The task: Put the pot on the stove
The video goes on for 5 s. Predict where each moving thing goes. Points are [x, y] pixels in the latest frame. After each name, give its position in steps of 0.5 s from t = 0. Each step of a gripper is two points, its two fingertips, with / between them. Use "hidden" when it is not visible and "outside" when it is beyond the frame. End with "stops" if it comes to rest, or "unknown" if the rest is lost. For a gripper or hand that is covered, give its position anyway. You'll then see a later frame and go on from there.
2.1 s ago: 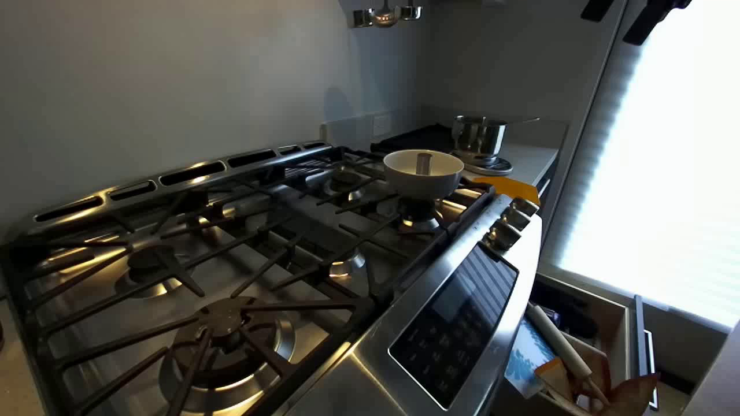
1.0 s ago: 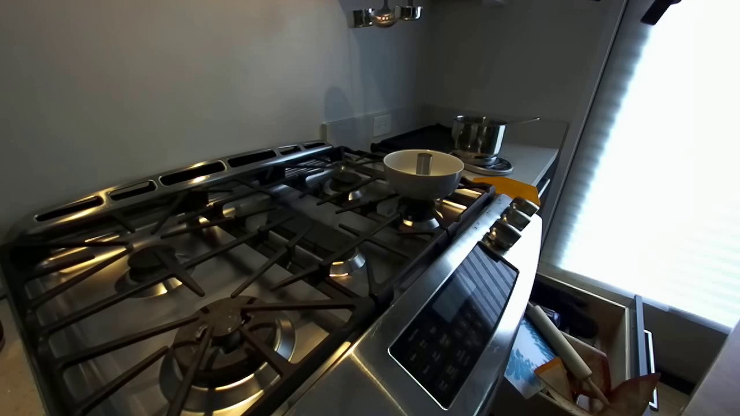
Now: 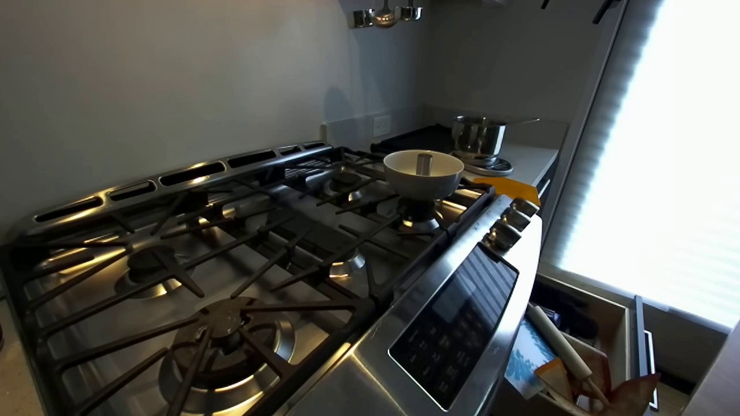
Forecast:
stainless steel pot: [479, 135] [479, 135] [479, 135] [479, 135] [479, 135] [479, 135] [478, 134] [475, 122] [472, 110] [465, 104] [454, 105]
gripper: [594, 23]/[546, 10] [558, 57]/[517, 45] [533, 90]/[501, 82] [529, 92]/[499, 84] [506, 118]/[486, 107] [499, 131]/[480, 121] [496, 141]/[486, 137] [492, 139]/[491, 139] [492, 125]/[491, 124] [479, 107]/[478, 106] [471, 110]/[470, 109]

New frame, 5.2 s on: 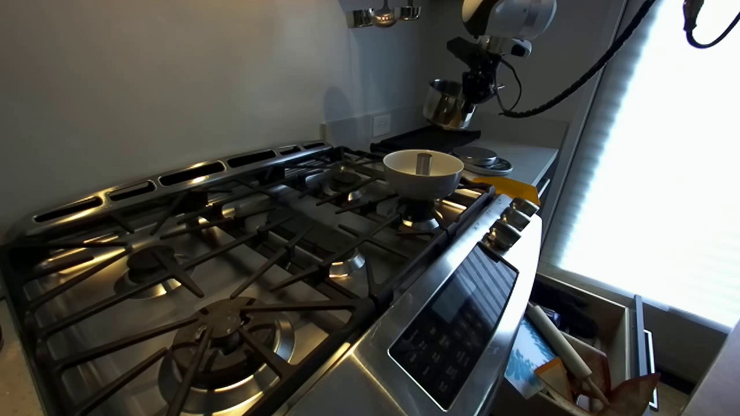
stainless steel pot: [450, 105] [452, 106] [446, 98] [418, 86] [401, 82] [416, 93] [423, 100] [418, 122] [385, 150] [357, 172] [336, 161]
gripper: [469, 113]/[468, 112] [472, 118]/[471, 117] [479, 109]/[477, 108] [450, 106]/[448, 104] [432, 104]/[430, 102] [471, 120]/[468, 118] [475, 122]/[472, 120] [474, 131]/[471, 130] [443, 141]/[440, 140] [409, 163]/[406, 163] [394, 158]/[391, 158]

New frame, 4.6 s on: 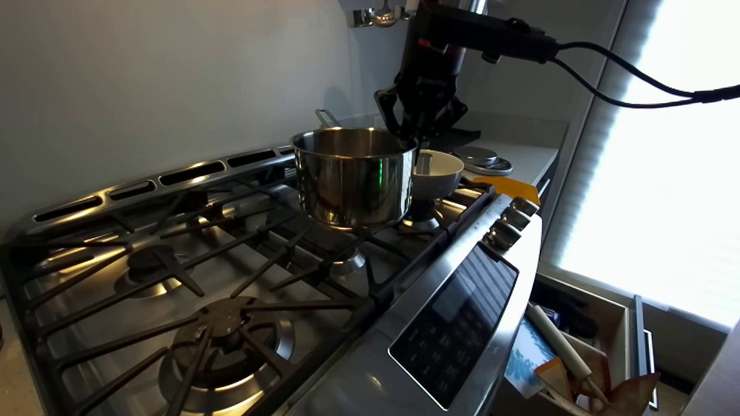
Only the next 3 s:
stainless steel pot: [354, 174] [331, 157] [323, 169] [312, 180] [317, 186] stops
gripper: [409, 164]/[406, 164] [386, 152]/[383, 152] [373, 160]/[370, 159] [361, 170]/[358, 170] [364, 175]/[362, 175] [364, 175]/[353, 174] [387, 142]/[344, 139]

